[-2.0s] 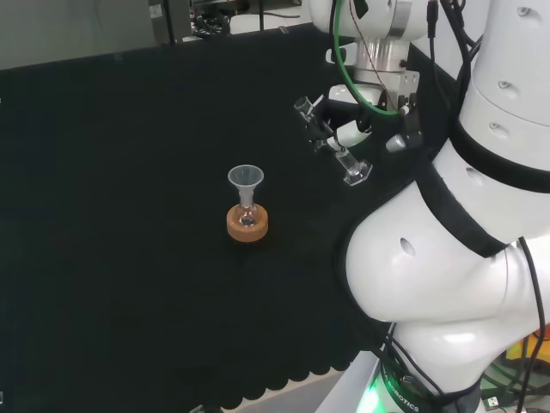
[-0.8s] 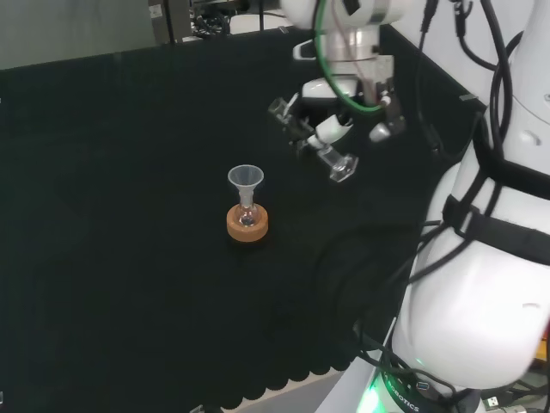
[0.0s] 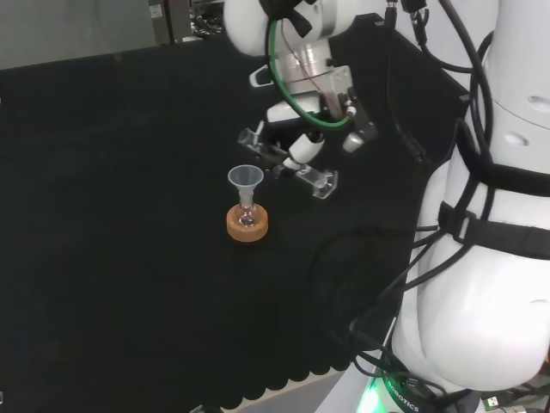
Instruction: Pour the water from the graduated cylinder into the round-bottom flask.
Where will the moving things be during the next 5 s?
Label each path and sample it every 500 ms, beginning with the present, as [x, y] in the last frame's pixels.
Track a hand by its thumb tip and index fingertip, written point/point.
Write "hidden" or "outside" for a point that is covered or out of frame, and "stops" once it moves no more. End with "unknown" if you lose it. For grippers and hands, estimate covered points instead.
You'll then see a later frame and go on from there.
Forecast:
clear graduated cylinder: [288, 162] [312, 163] [313, 165] [311, 169] [310, 172] [310, 171] [309, 169] [309, 168] [308, 166] stops
white and black robot hand: [277, 174]/[265, 156] [300, 173]/[288, 157] [300, 176]/[287, 162] [297, 181]/[284, 168] [297, 184]/[282, 171] [298, 184]/[281, 171] stops

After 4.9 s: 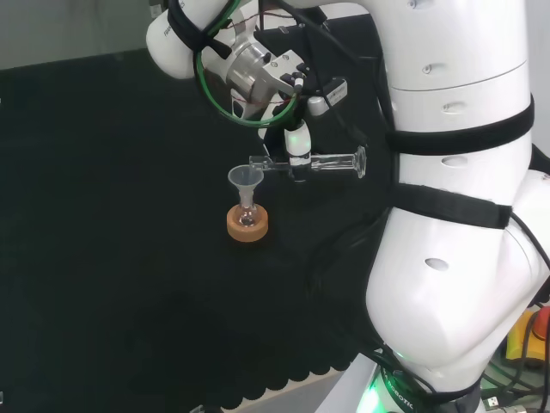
clear graduated cylinder: [308, 163] [307, 163] [307, 162] [309, 162] [309, 161] [308, 160] [308, 160] [317, 153] [315, 143] [304, 125] [296, 112]
white and black robot hand: [298, 180]/[278, 169] [297, 181]/[277, 170] [299, 180]/[277, 170] [301, 180]/[279, 169] [301, 179]/[279, 169] [301, 178]/[279, 168] [301, 177]/[279, 167] [306, 169]/[287, 155] [300, 156]/[286, 141] [289, 135]/[279, 119] [280, 120]/[274, 102]

